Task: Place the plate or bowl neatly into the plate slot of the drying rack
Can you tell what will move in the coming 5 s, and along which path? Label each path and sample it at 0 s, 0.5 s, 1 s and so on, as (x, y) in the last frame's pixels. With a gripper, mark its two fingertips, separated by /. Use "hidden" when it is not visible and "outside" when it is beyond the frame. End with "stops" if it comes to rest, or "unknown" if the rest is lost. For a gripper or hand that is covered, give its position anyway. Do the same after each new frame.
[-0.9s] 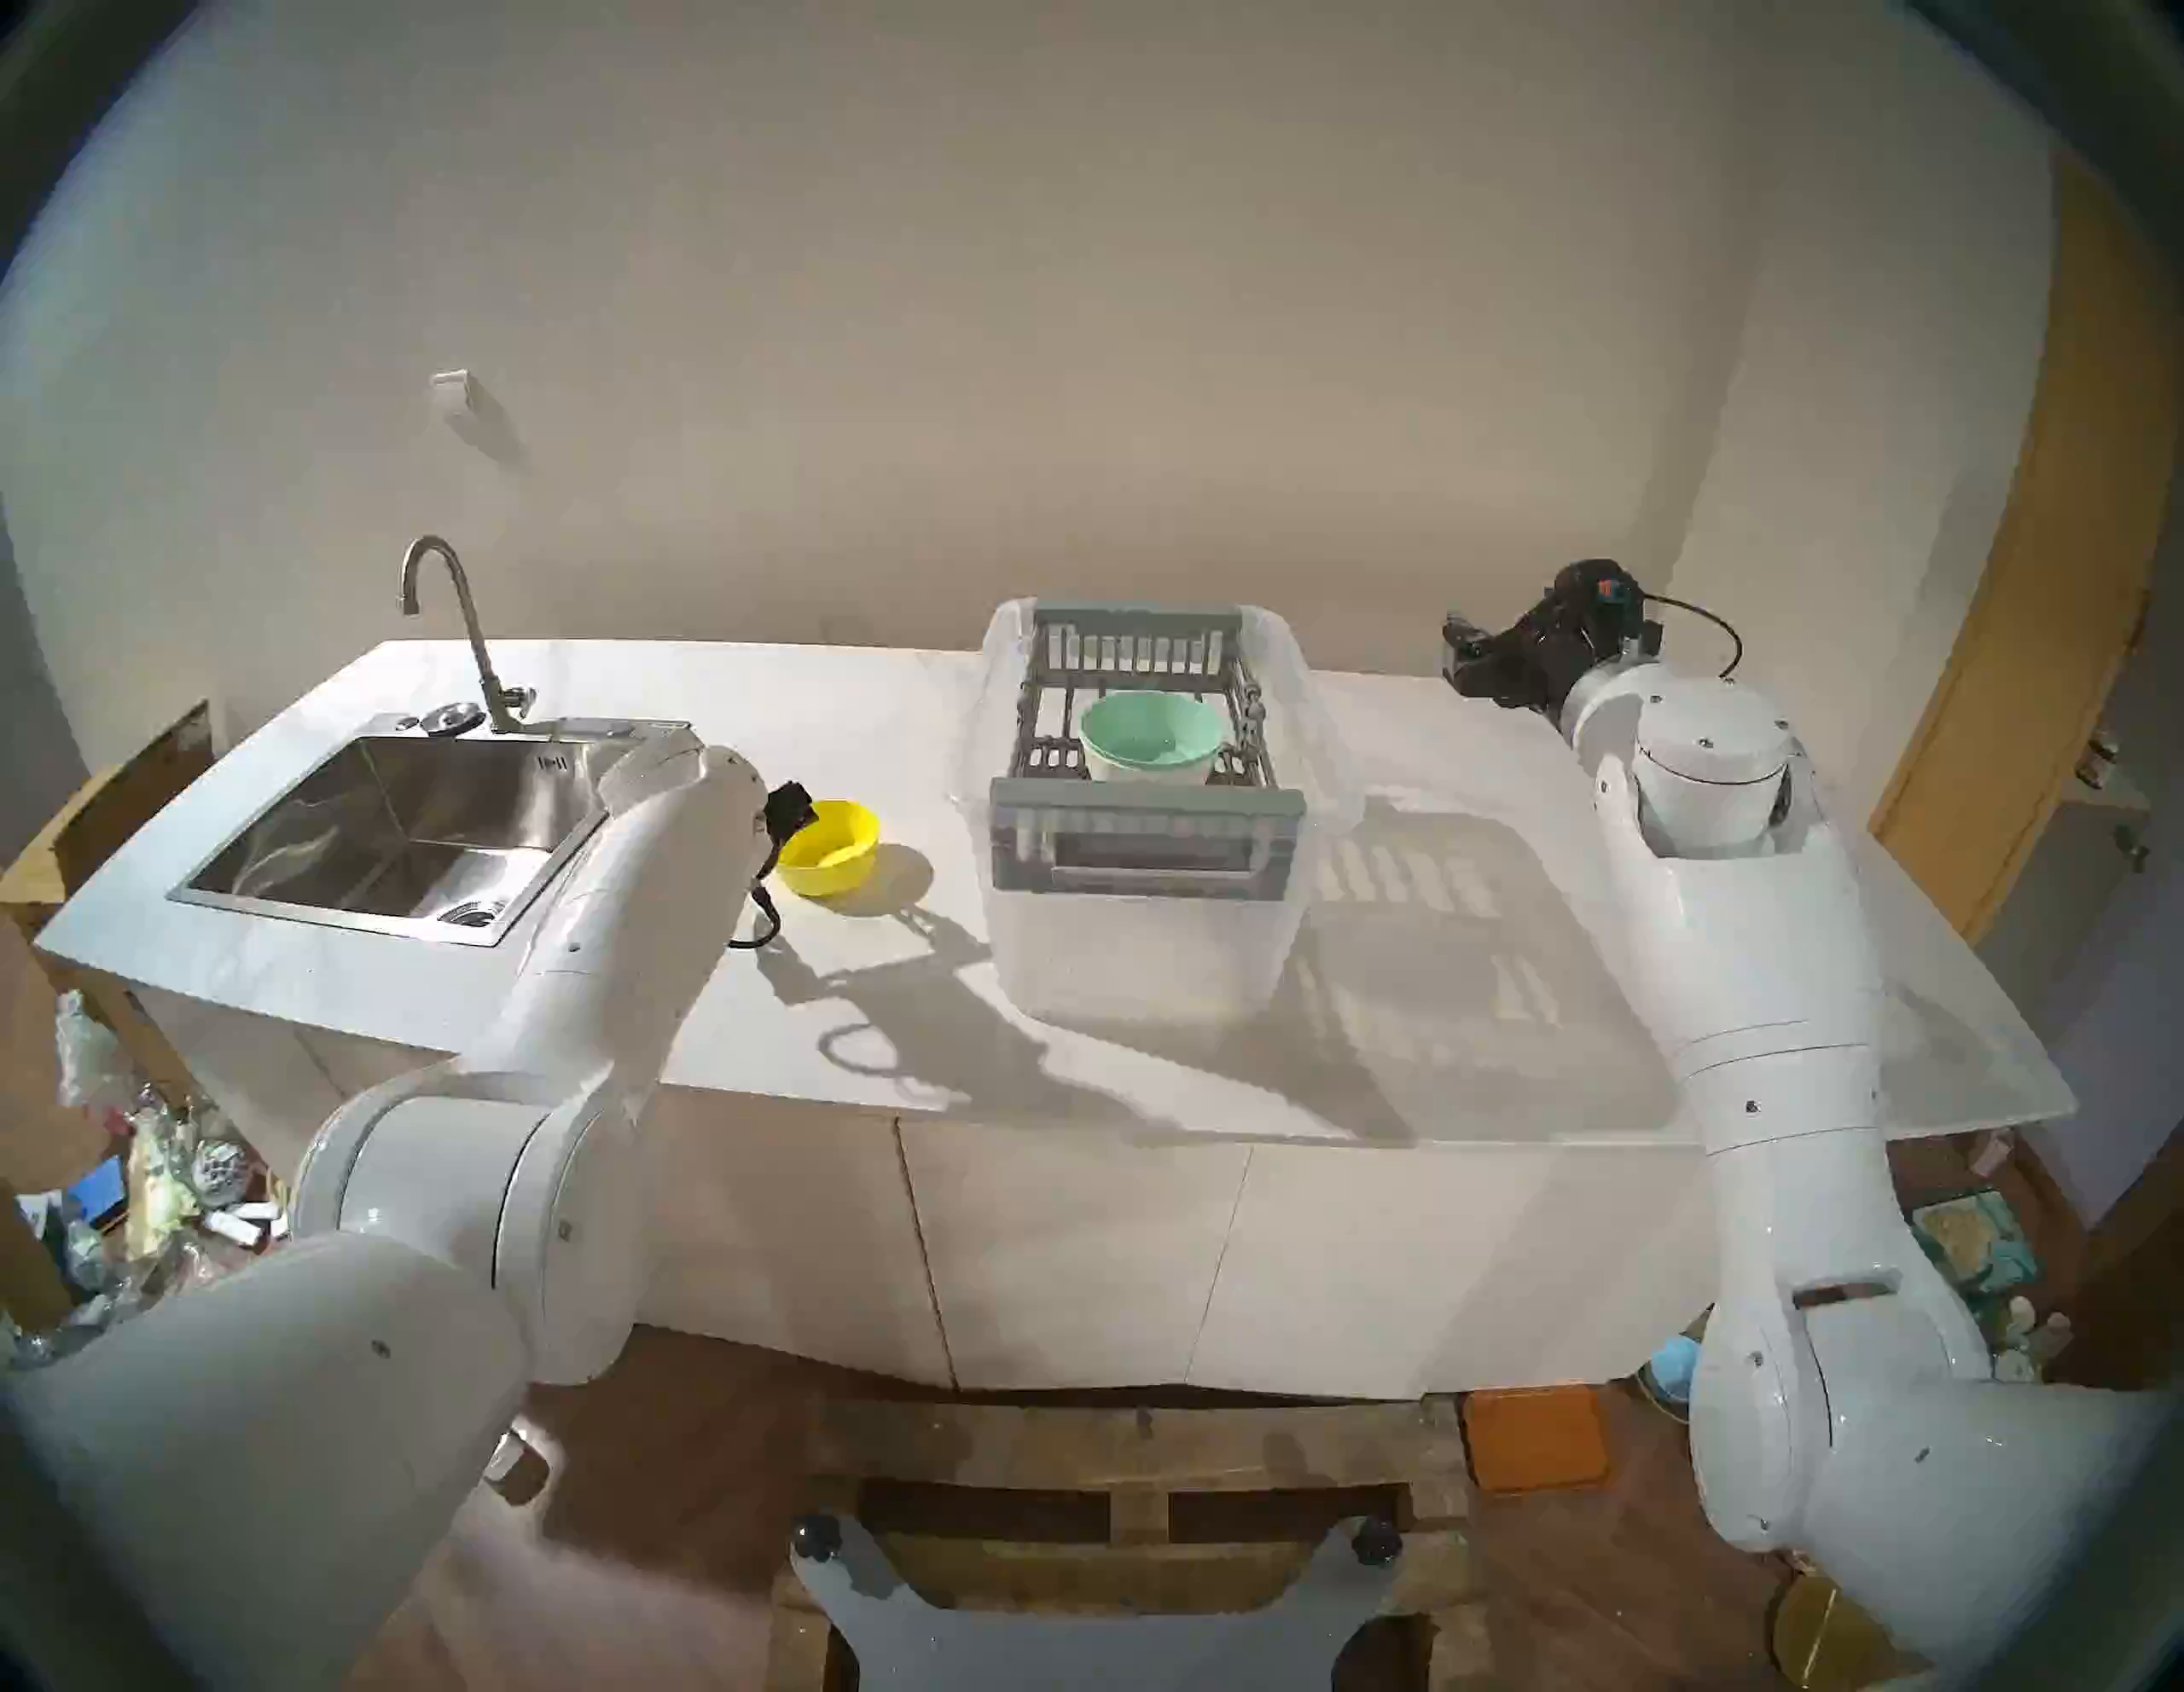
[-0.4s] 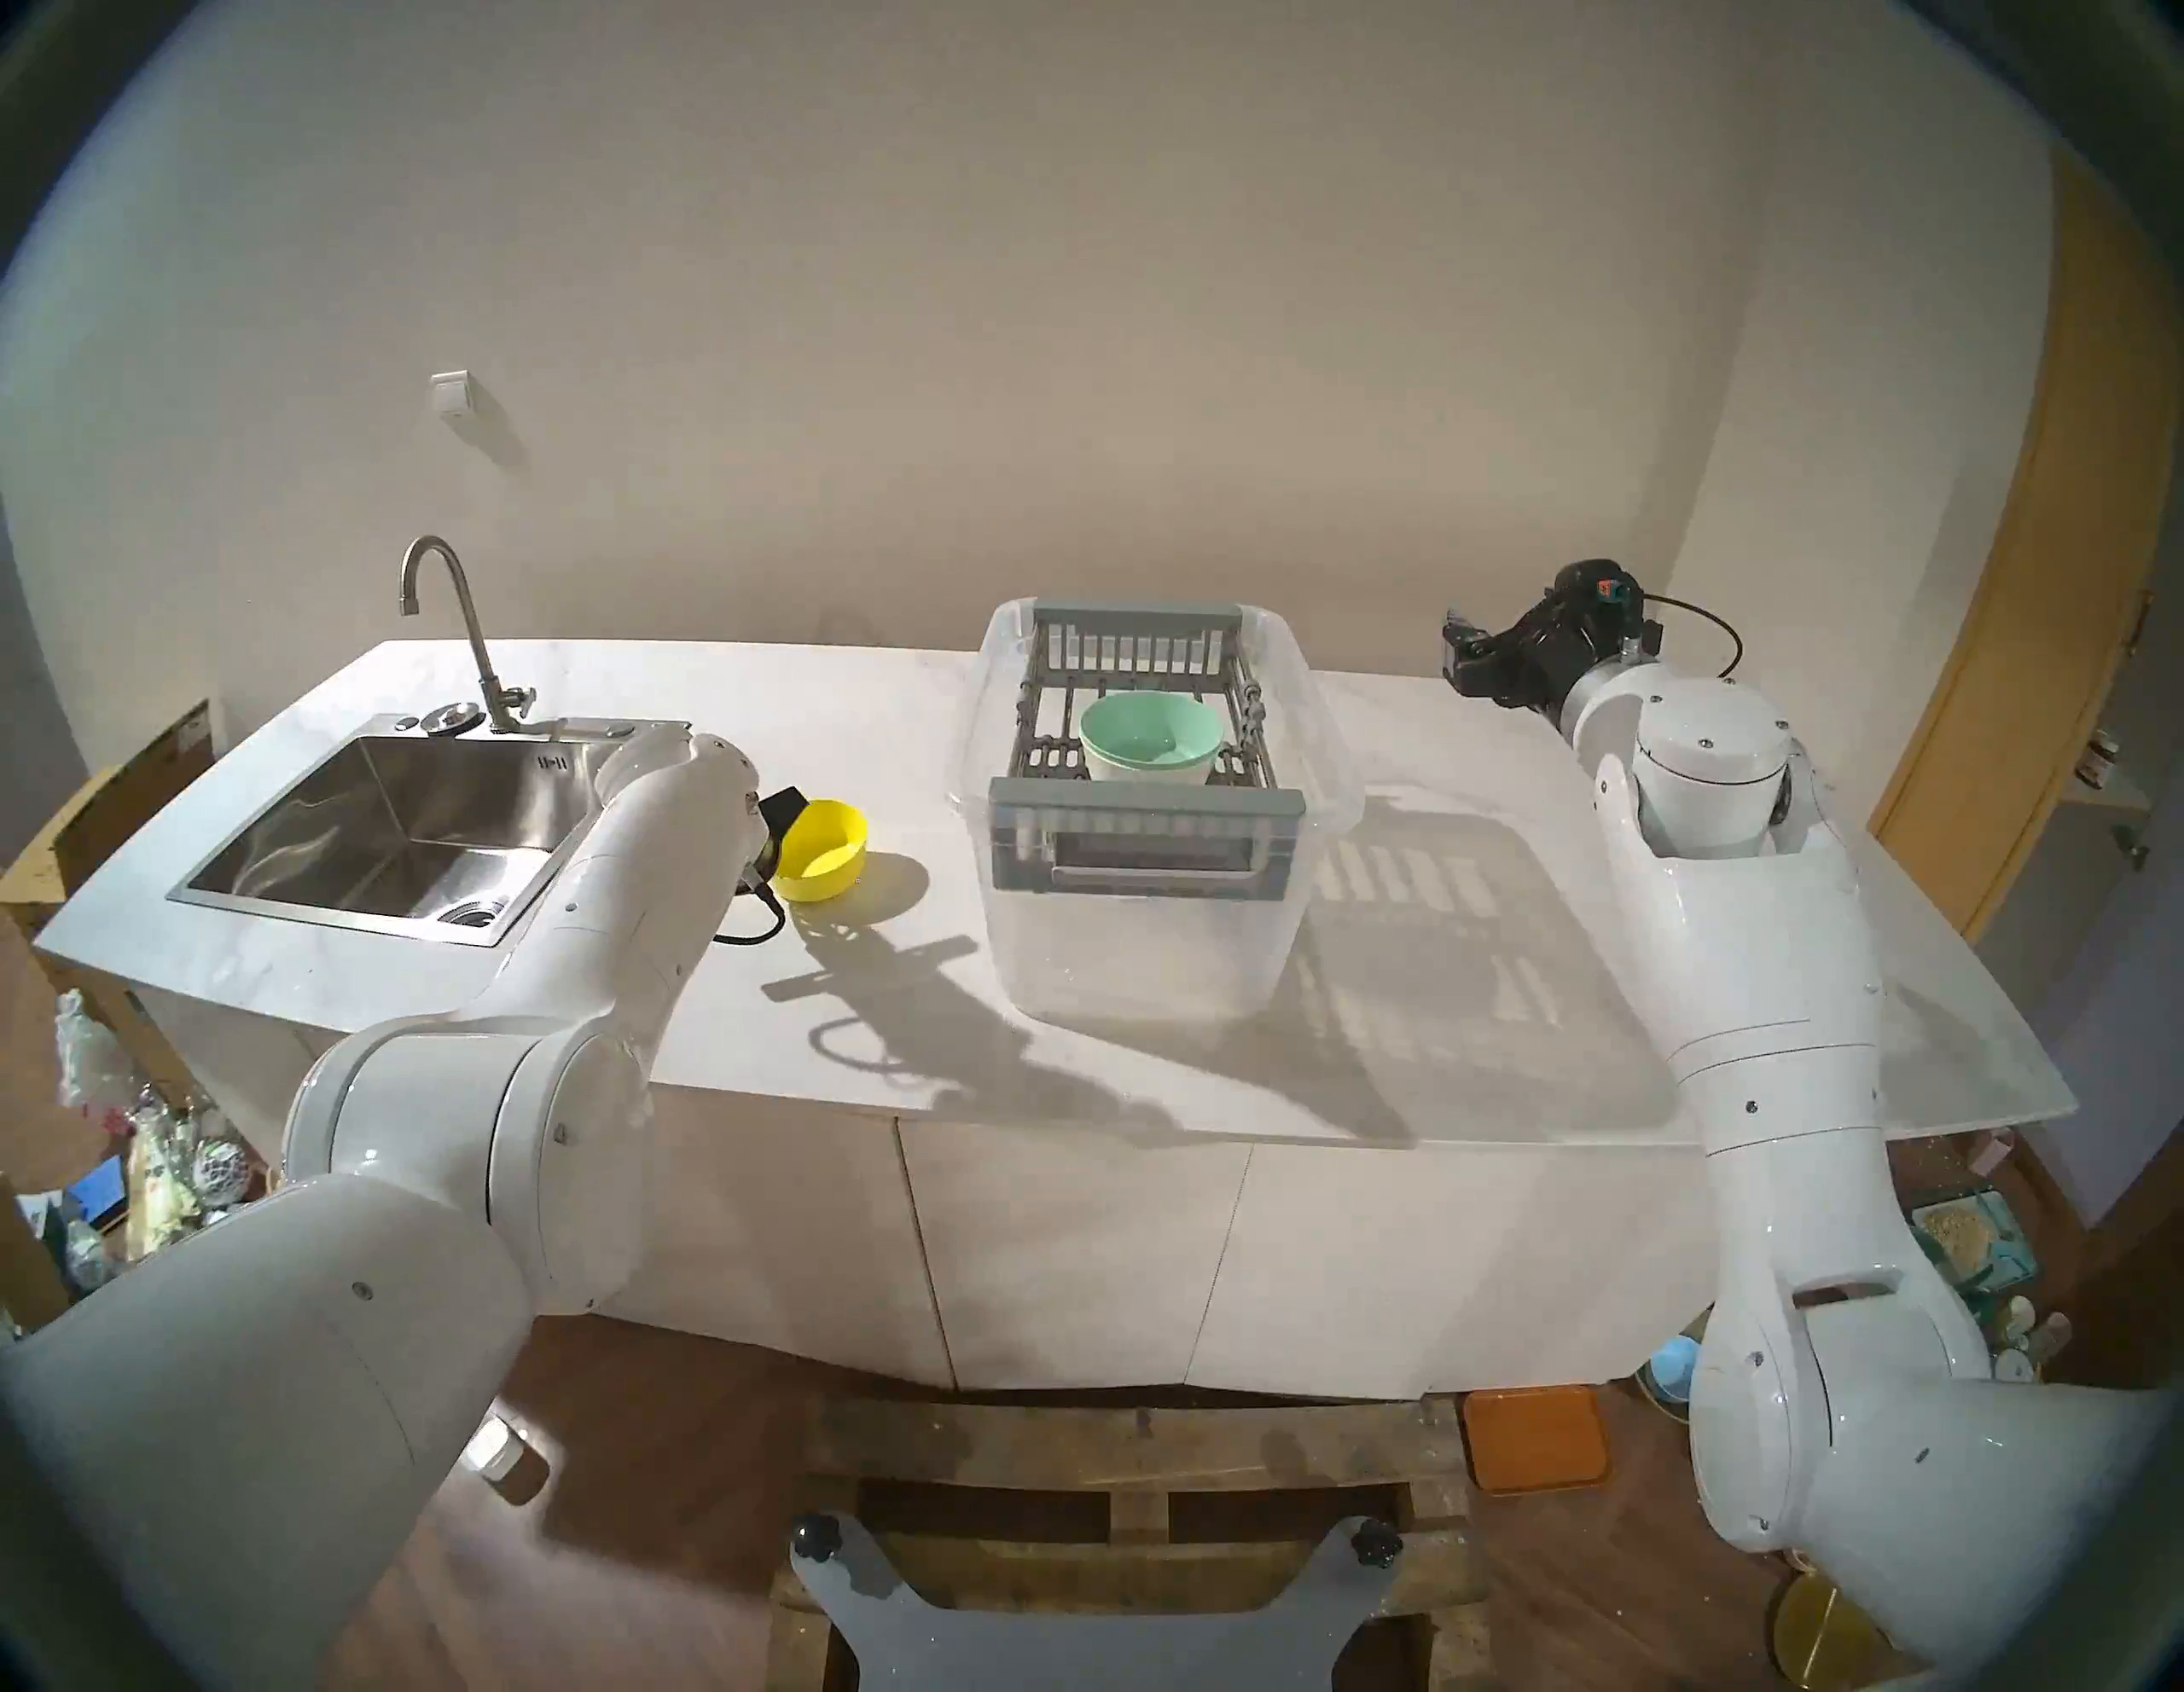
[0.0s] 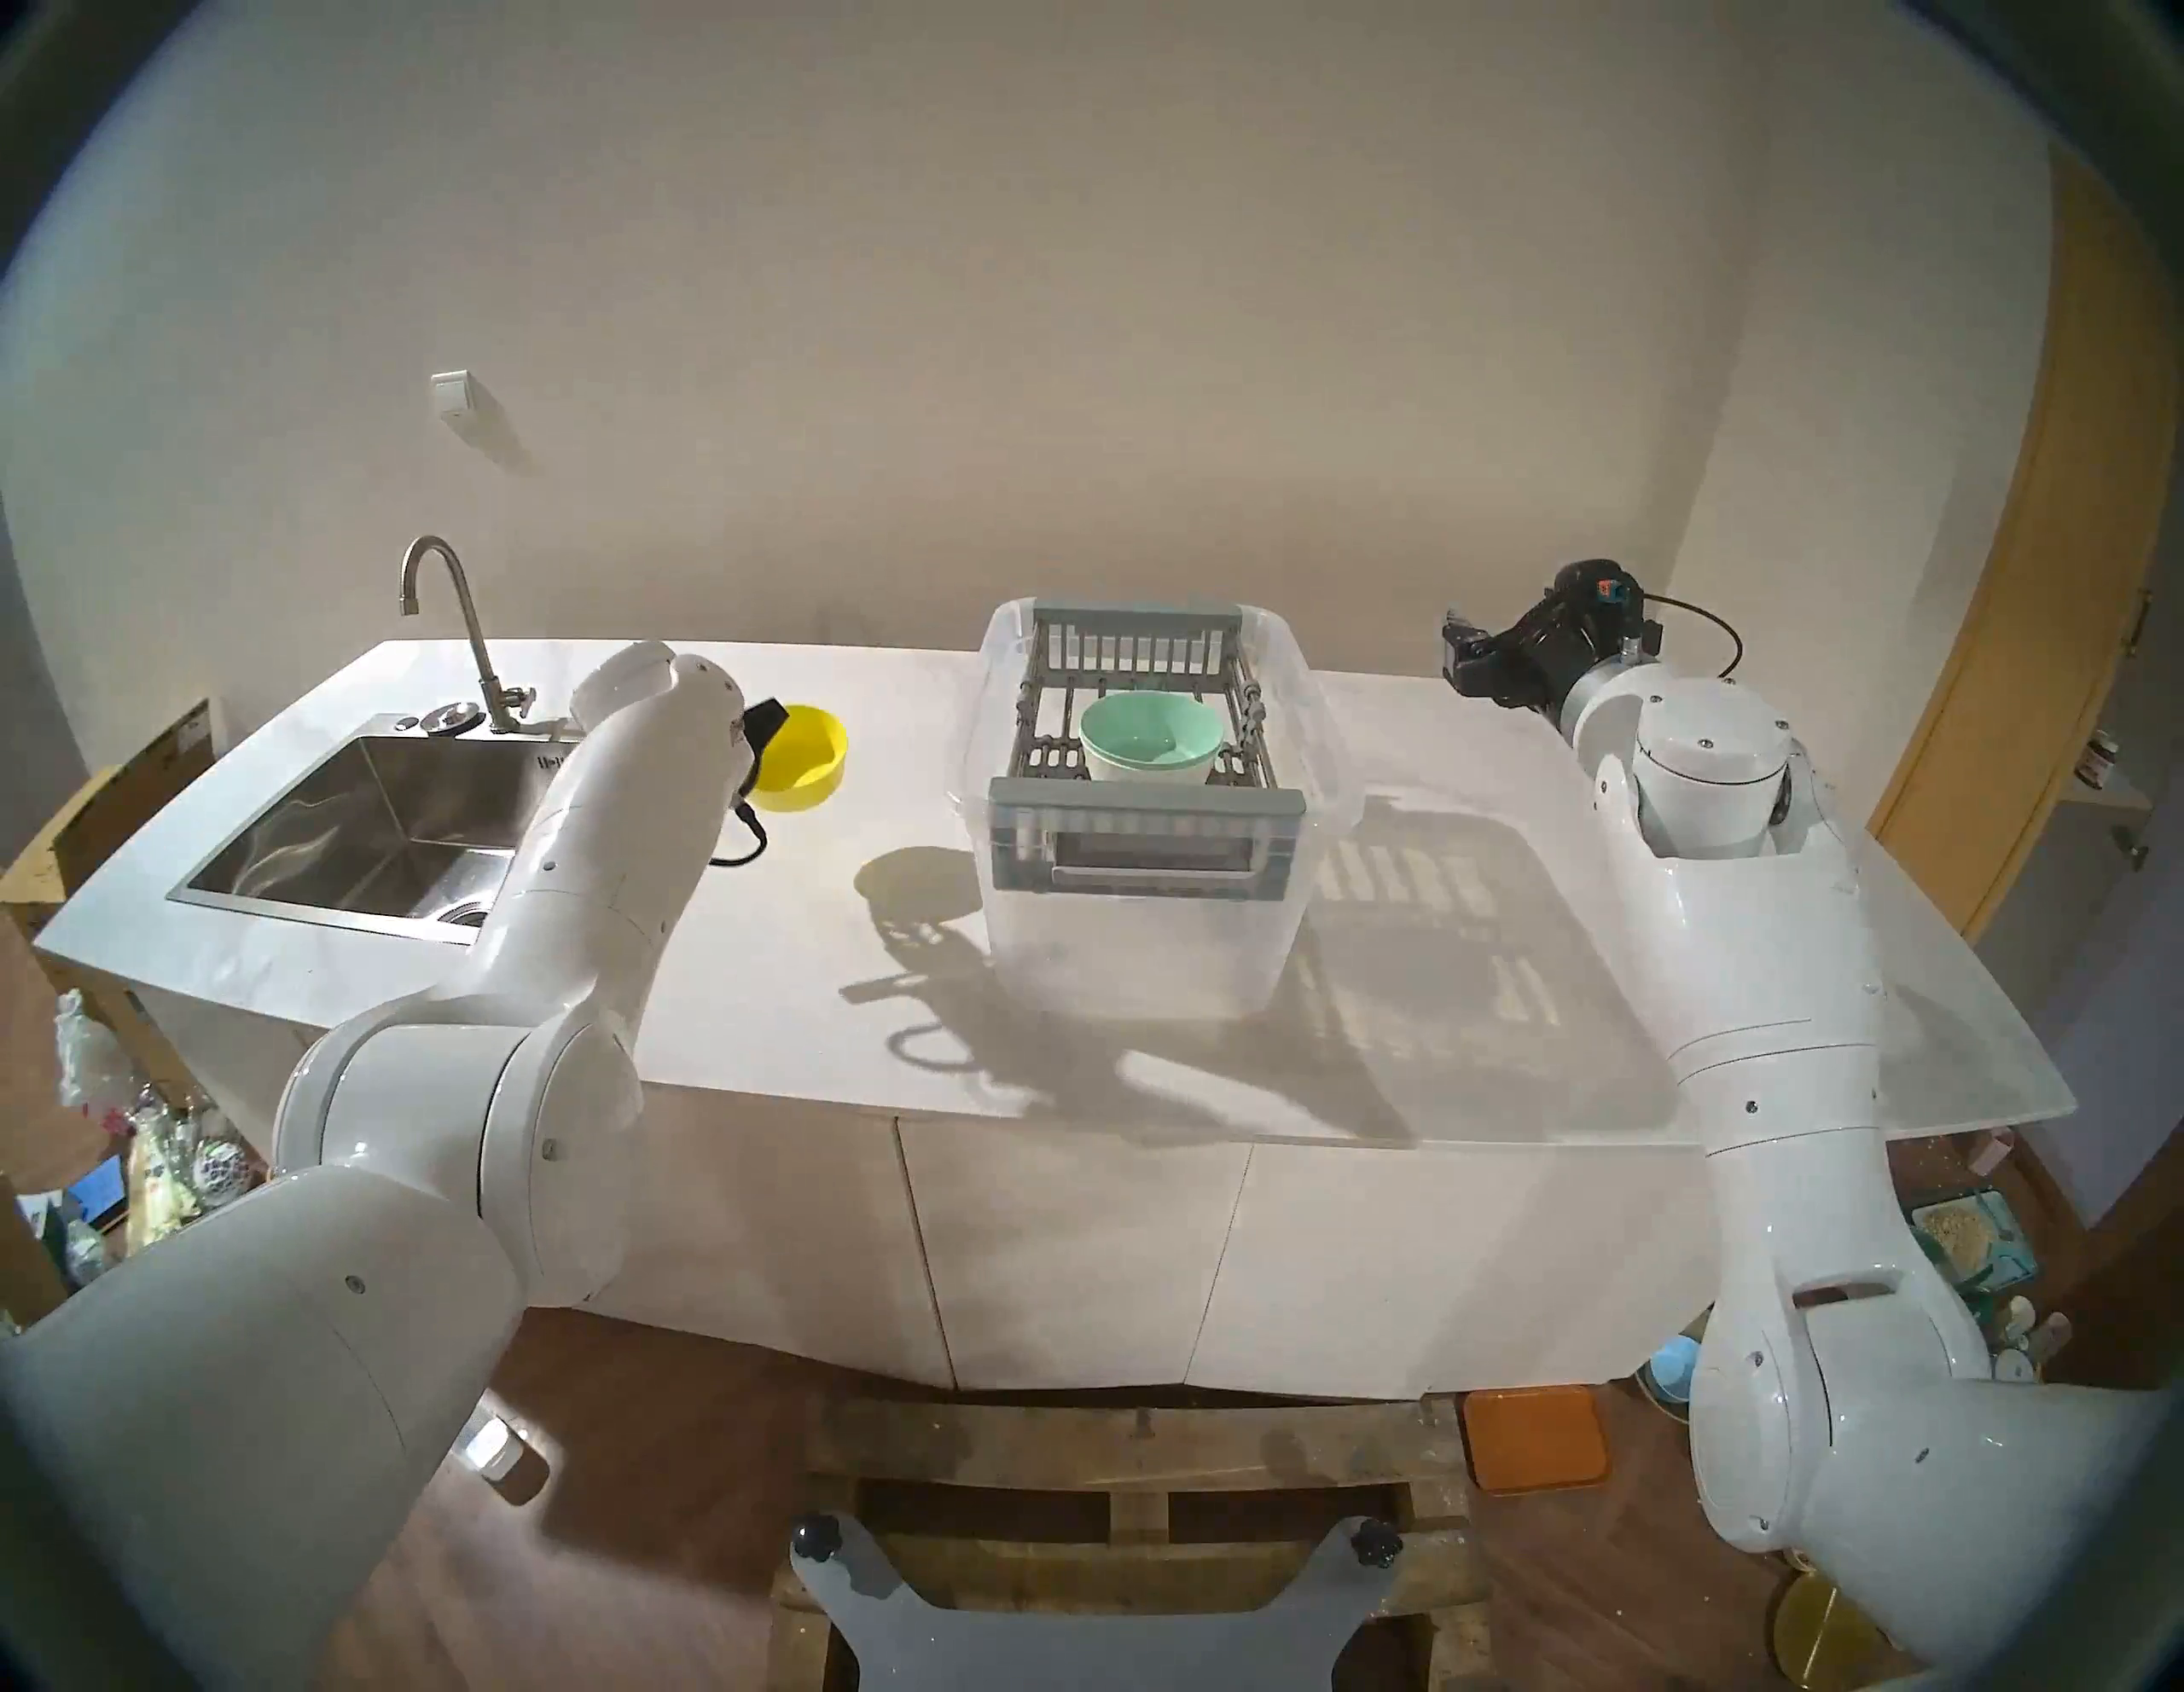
yellow bowl: (792, 757) (751, 603) (965, 588) (1102, 593) (1139, 615) (1149, 635) (1138, 657) (1141, 678) (1152, 718) stops
robot's left gripper: (729, 781)/(731, 779) (652, 599)/(655, 597) (850, 556)/(853, 554) (1038, 569)/(1042, 567) (1045, 603)/(1049, 602) (1092, 616)/(1097, 615) (1081, 662)/(1085, 660) (1059, 659)/(1063, 657) (1059, 670)/(1120, 649) (938, 589)/(1035, 562) (749, 440)/(866, 440)

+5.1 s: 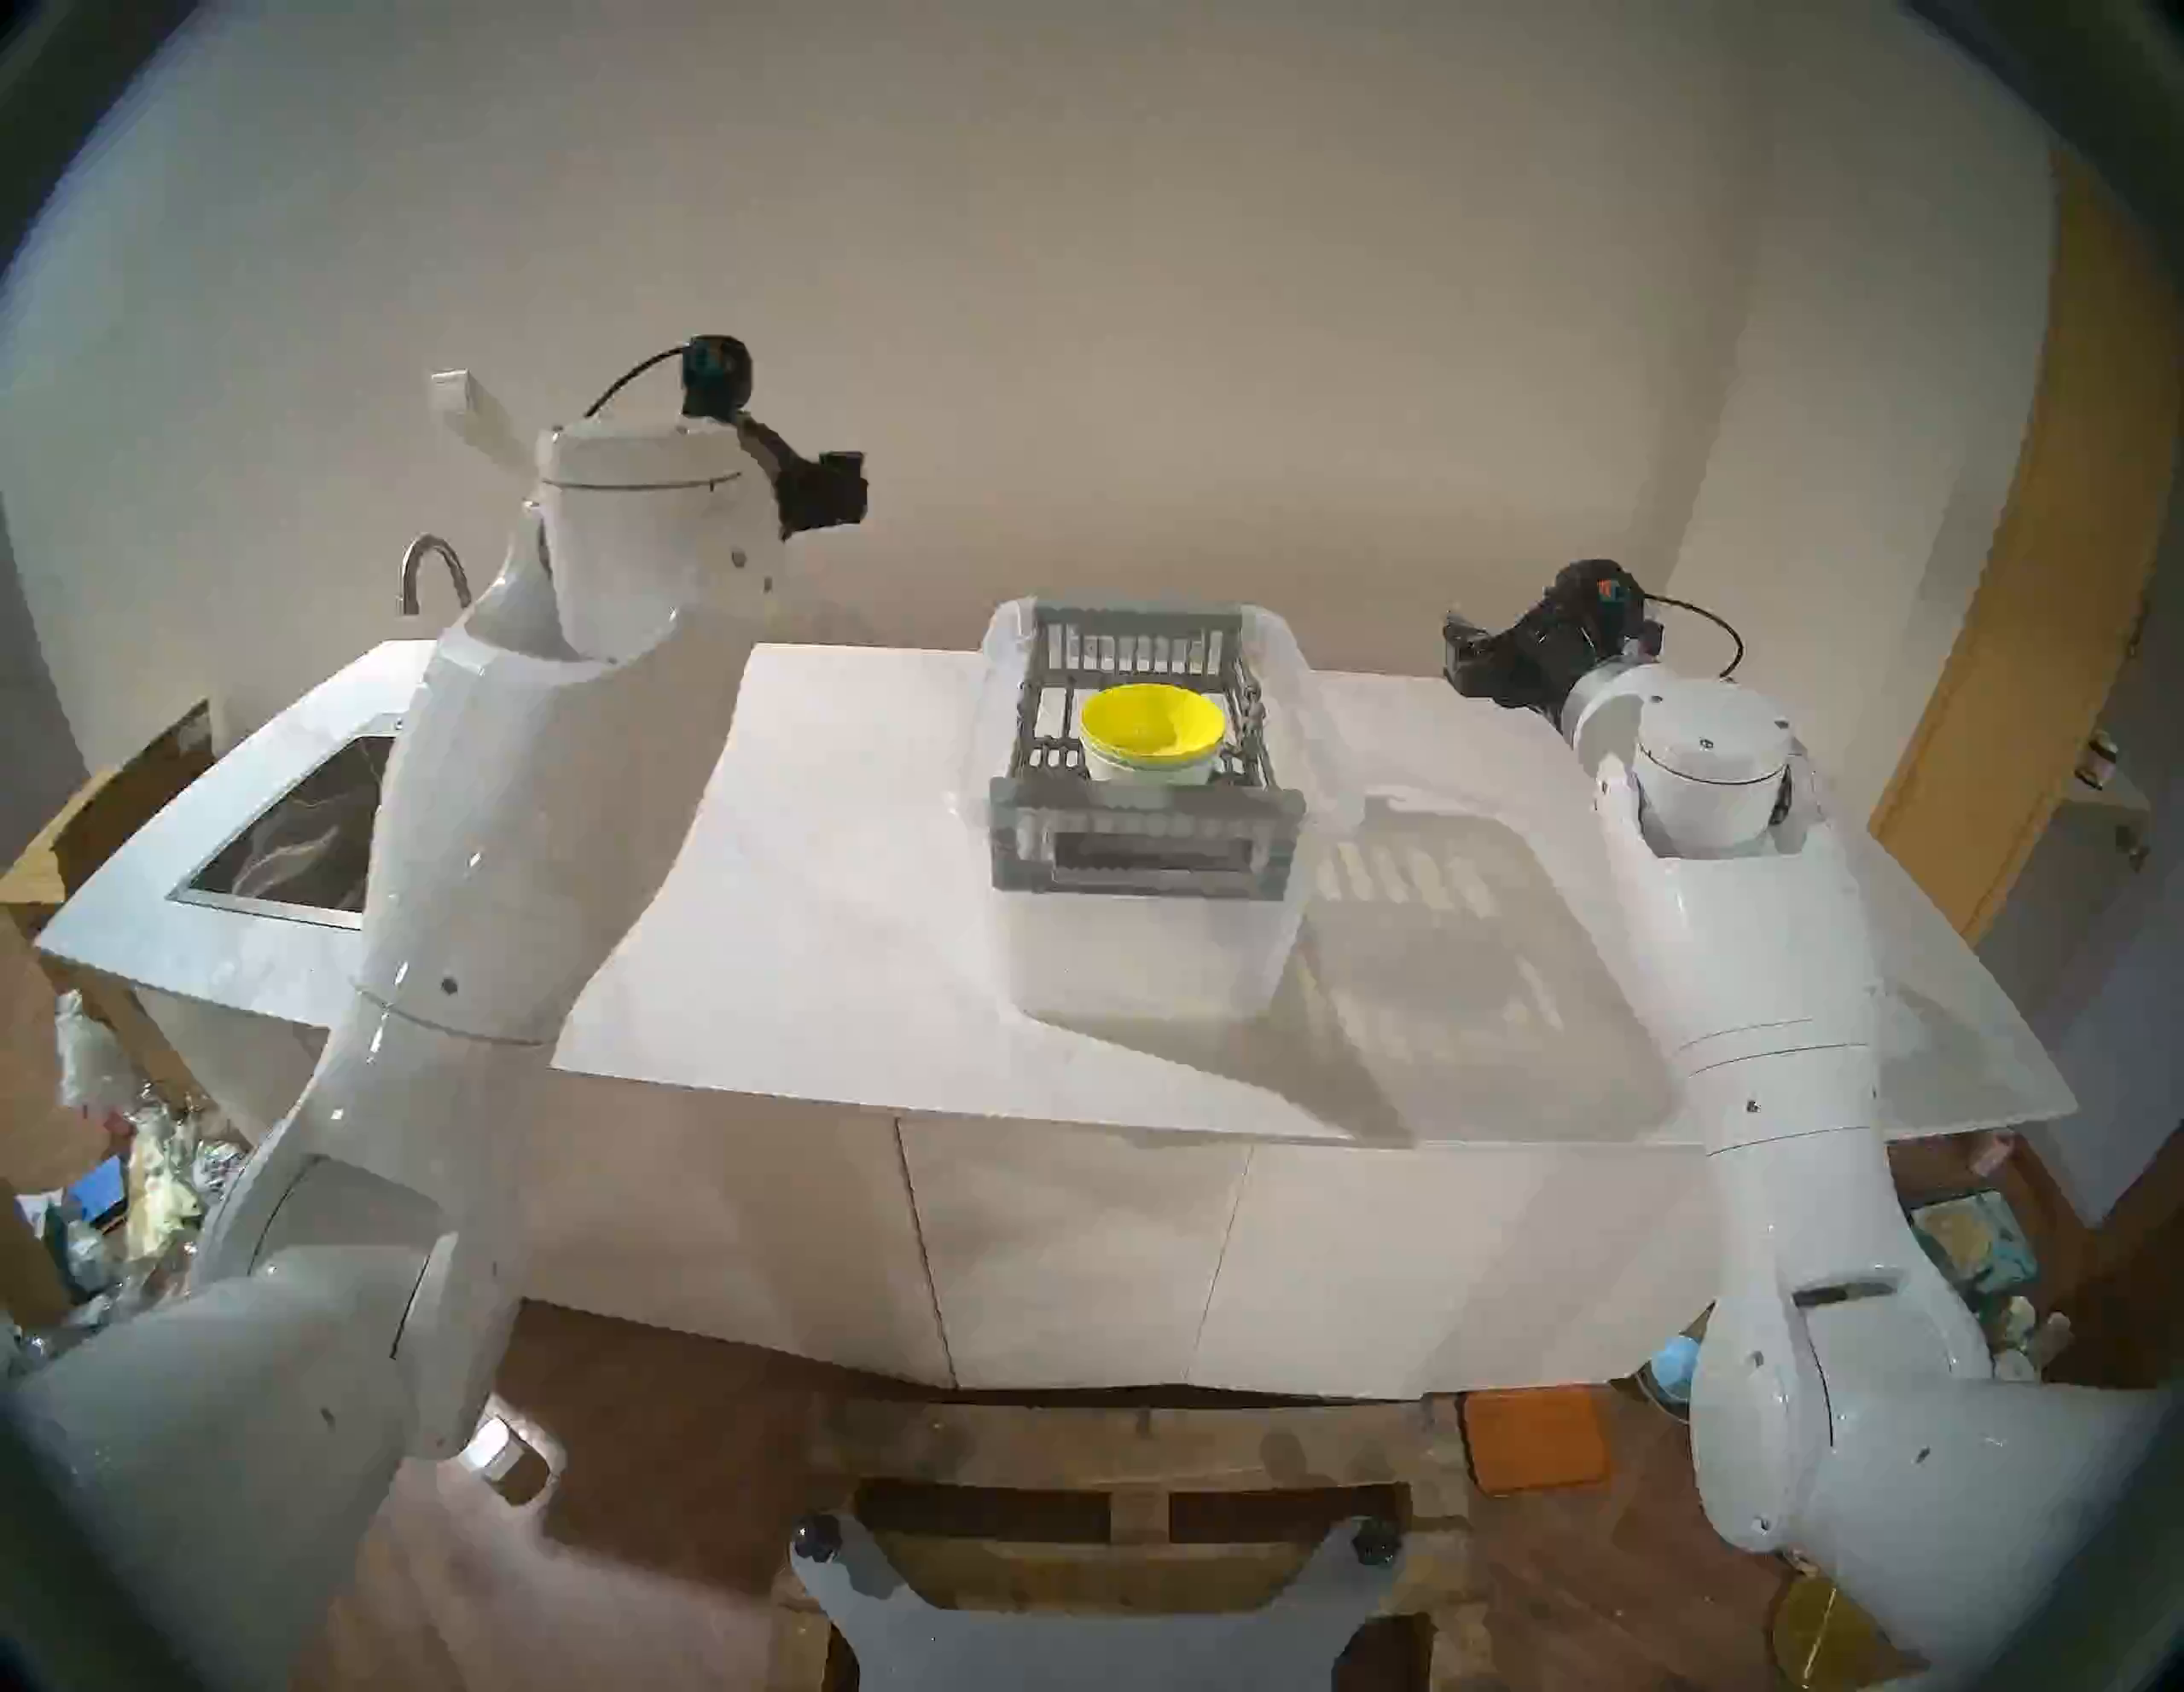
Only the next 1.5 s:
robot's left gripper: (712, 441)/(831, 445) (581, 455)/(697, 493) stops

